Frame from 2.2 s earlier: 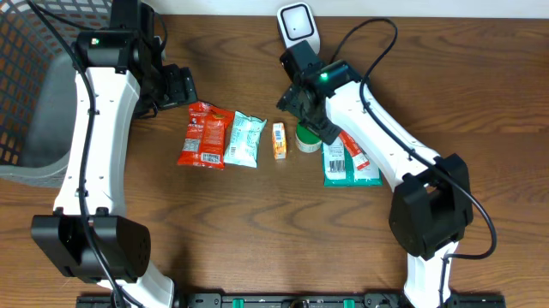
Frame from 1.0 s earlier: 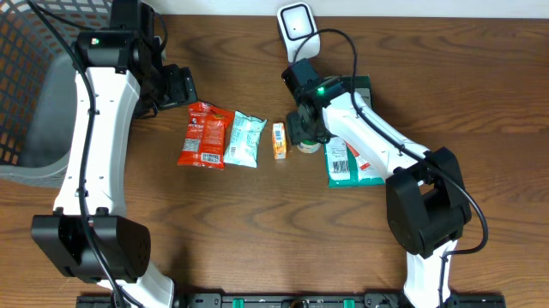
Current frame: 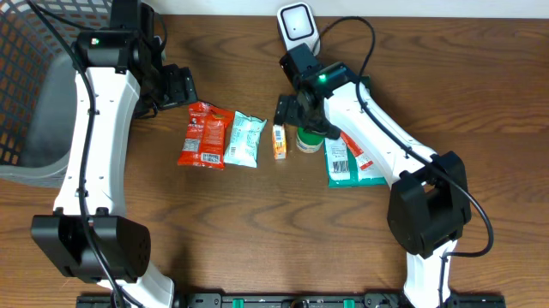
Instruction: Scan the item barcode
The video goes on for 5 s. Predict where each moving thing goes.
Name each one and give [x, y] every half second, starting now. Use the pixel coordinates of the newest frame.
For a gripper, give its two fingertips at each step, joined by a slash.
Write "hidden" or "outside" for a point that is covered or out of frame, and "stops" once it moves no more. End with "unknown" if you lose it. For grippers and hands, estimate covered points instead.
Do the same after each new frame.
robot's right gripper: [285, 120]/[324, 132] [302, 129]/[330, 151] [300, 128]/[336, 145] [294, 134]/[333, 124] [308, 122]/[336, 113] [300, 142]/[322, 133] [294, 141]/[318, 132] [288, 140]/[313, 129] [289, 131]/[316, 119] [288, 132]/[317, 118] [289, 137]/[314, 123]

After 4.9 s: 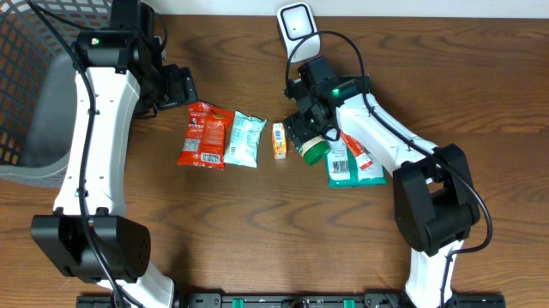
small jar with green lid: [311, 145] [311, 145] [311, 145] [307, 142] [301, 137] [306, 139] [305, 136] [304, 133] [304, 132] [304, 140] [304, 145]
robot's right gripper: [288, 136]/[314, 122] [291, 137]/[311, 126] [289, 138]/[312, 126] [292, 134]/[311, 123] [288, 125]/[318, 112] [294, 121]/[324, 117] [292, 121]/[322, 118] [291, 106]/[321, 103] [305, 102]/[321, 101] [313, 123]/[320, 122] [313, 130]/[324, 130]

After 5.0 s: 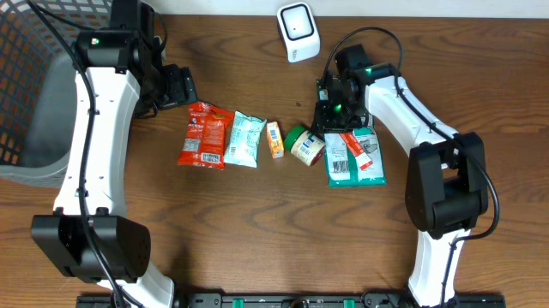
small jar with green lid: [304, 145] [301, 149] [309, 149] [305, 149] [315, 148] [310, 148] stops
robot's right gripper: [313, 130]/[324, 130] [314, 139]/[328, 141] [313, 140]/[329, 143] [309, 129]/[330, 128] [300, 132]/[324, 128] [298, 130]/[329, 125] [294, 131]/[326, 126] [292, 136]/[320, 132] [292, 138]/[320, 134] stops

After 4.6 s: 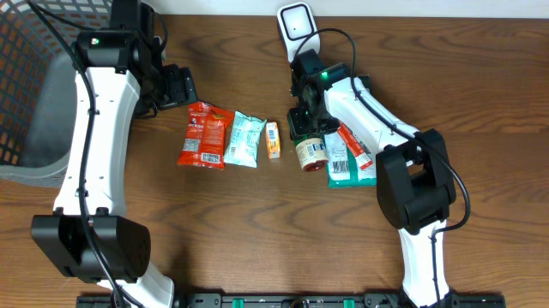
robot's right gripper: [294, 136]/[315, 133] [295, 136]/[316, 132] [299, 133]/[322, 129] [292, 132]/[331, 137] [294, 131]/[325, 145] [292, 130]/[319, 144] [295, 131]/[324, 140] [295, 129]/[322, 137] [293, 131]/[316, 136] stops

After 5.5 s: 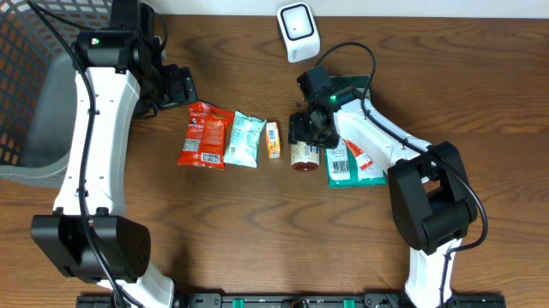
small jar with green lid: [305, 150] [306, 151] [309, 147] [311, 142] [312, 134] [311, 135] [309, 136] [298, 125] [302, 131] stops
robot's right gripper: [290, 138]/[315, 141] [293, 140]/[315, 141] [295, 135]/[316, 134] [296, 131]/[318, 128] [296, 120]/[320, 115] [297, 122]/[321, 115] [295, 124]/[317, 117] [287, 122]/[308, 113] [285, 124]/[313, 111] [285, 118]/[318, 104] [306, 87]/[353, 77]

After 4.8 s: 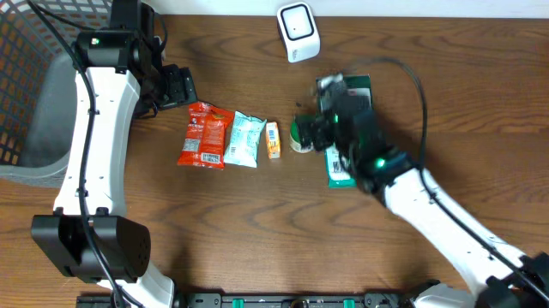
small jar with green lid: [304, 133] [304, 133] [304, 133] [304, 133] [303, 134] [303, 134] [304, 135] [306, 114] [312, 64] hidden hidden
robot's right gripper: [297, 114]/[338, 99] [308, 81]/[357, 79] [289, 112]/[326, 117] [284, 126]/[318, 141] [288, 125]/[317, 141] [290, 129]/[316, 145] [293, 134]/[316, 145] [291, 120]/[315, 122] [310, 61]/[337, 60] [289, 17]/[314, 14] [278, 3]/outside

